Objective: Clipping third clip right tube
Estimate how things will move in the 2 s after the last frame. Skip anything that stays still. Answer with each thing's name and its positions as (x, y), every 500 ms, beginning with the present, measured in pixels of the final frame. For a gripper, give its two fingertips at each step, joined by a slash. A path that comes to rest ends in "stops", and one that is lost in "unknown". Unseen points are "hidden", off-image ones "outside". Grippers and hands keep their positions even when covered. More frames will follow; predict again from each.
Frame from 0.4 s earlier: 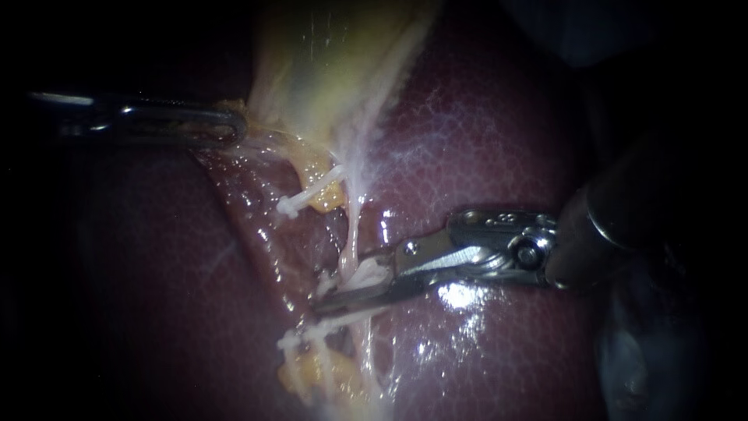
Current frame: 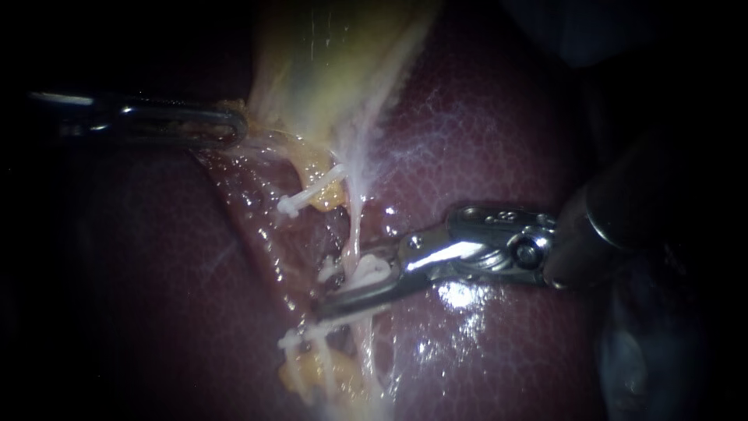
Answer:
white surgical clip: (355, 275) (356, 226) (351, 225) (344, 221) (333, 209)
right gripper: (316, 312)/(324, 264) (319, 257)/(323, 210) (312, 254)/(310, 216) (302, 245)/(300, 217) (291, 227)/(290, 209)

